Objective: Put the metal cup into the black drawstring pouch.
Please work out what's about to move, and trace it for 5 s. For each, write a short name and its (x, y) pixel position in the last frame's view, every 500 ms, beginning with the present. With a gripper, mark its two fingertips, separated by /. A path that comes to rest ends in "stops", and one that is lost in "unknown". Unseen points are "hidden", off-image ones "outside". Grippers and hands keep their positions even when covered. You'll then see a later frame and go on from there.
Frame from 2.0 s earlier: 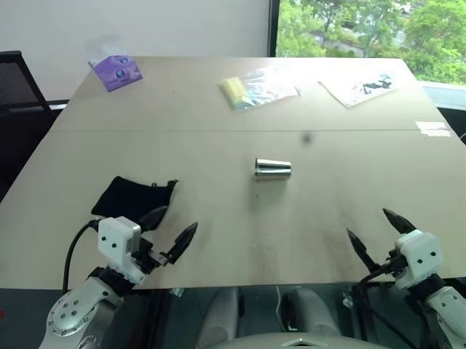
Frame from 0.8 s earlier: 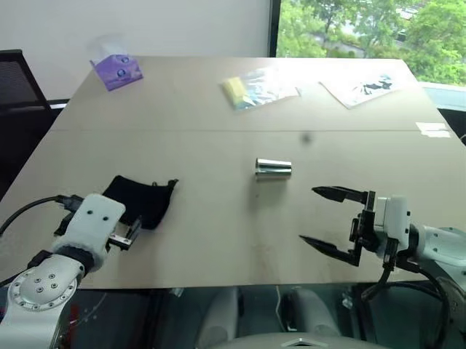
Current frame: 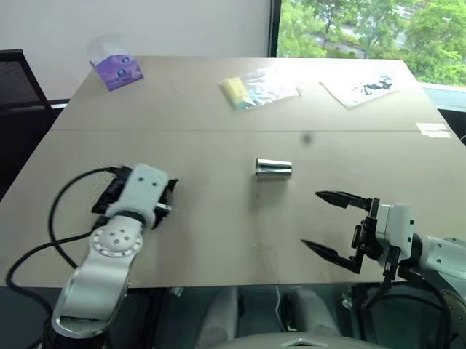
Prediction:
metal cup: (273, 169) (273, 169) (273, 169) (277, 169) (277, 169) (277, 169) (277, 169) (277, 169) (274, 164) (281, 153) (281, 144)
black drawstring pouch: (135, 202) (136, 201) (131, 208) (148, 205) (144, 203) (141, 202) (139, 198) (150, 187) (152, 185) (156, 184) (160, 181)
left gripper: (133, 190)/(169, 196) (116, 203)/(151, 209) (125, 206)/(151, 214) (144, 196)/(177, 201) (146, 197)/(173, 202) (147, 197)/(169, 203) (153, 196)/(167, 201) (172, 190)/(176, 193) (173, 186)/(177, 189) (179, 188)/(182, 191) (182, 186)/(186, 189)
right gripper: (315, 193)/(301, 240) (313, 188)/(299, 232) (312, 190)/(298, 234) (312, 193)/(297, 236) (313, 192)/(298, 235) (315, 191)/(298, 234) (316, 187)/(298, 229) (317, 169)/(296, 203) (285, 150)/(265, 168) (290, 146)/(275, 161) (288, 136)/(275, 148)

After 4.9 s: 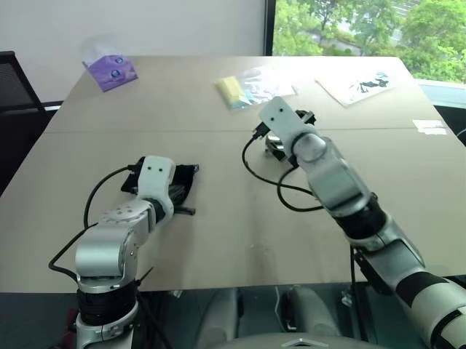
metal cup: (282, 145) (277, 142) (299, 145) (300, 145) (259, 160) (234, 167) hidden hidden hidden hidden hidden
black drawstring pouch: (159, 182) (162, 180) (162, 180) (168, 171) (196, 171) (203, 171) (206, 168) (207, 162) (208, 157) (213, 147) (217, 149)
left gripper: (181, 186)/(185, 189) (184, 186)/(188, 189) (185, 186)/(189, 189) (187, 172)/(190, 175) (212, 169)/(215, 172) (219, 172)/(222, 175) (224, 172)/(227, 175) (228, 170)/(231, 173) (231, 168)/(234, 171) (238, 156)/(240, 159) (238, 153)/(241, 156)
right gripper: (290, 136)/(275, 149) (280, 137)/(272, 143) (304, 142)/(299, 147) (298, 142)/(294, 147) (266, 152)/(263, 157) (246, 155)/(243, 160) (242, 163)/(240, 168) (238, 164)/(236, 169) (235, 166)/(232, 170) (233, 151)/(231, 156) (229, 147)/(227, 153)

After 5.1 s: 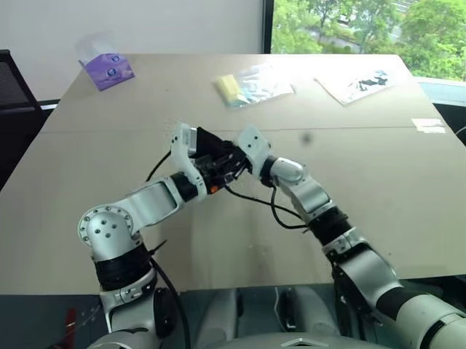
black drawstring pouch: (217, 150) (220, 163) (209, 154) (208, 146) (215, 155) (246, 162) (248, 160) (248, 163) (247, 164) (239, 160) (244, 144)
left gripper: (238, 153)/(241, 156) (225, 142)/(228, 145) (208, 132)/(210, 135) (204, 132)/(207, 135) (207, 135)/(212, 139) (235, 133)/(246, 139) (264, 108)/(274, 116) (273, 111)/(279, 114) (263, 142)/(268, 145) (253, 141)/(258, 145) (243, 136)/(251, 143)
right gripper: (228, 147)/(226, 153) (245, 138)/(235, 169) (264, 136)/(249, 161) (234, 132)/(231, 139) (262, 124)/(260, 127) (283, 88)/(281, 91) (274, 75)/(271, 79) (277, 70)/(275, 73) (321, 55)/(319, 59) (338, 87)/(336, 90) (355, 112)/(351, 116)

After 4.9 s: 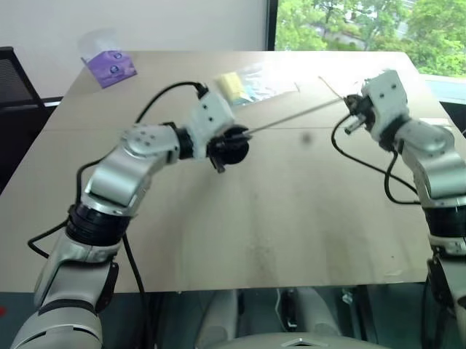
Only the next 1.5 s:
black drawstring pouch: (229, 145) (308, 140) (313, 139) (315, 140)
left gripper: (246, 131)/(252, 137) (229, 155)/(248, 169) (198, 166)/(224, 177) (173, 173)/(202, 183)
right gripper: (346, 97)/(344, 100) (390, 173)/(379, 181) (413, 191)/(379, 208) (425, 191)/(389, 209)

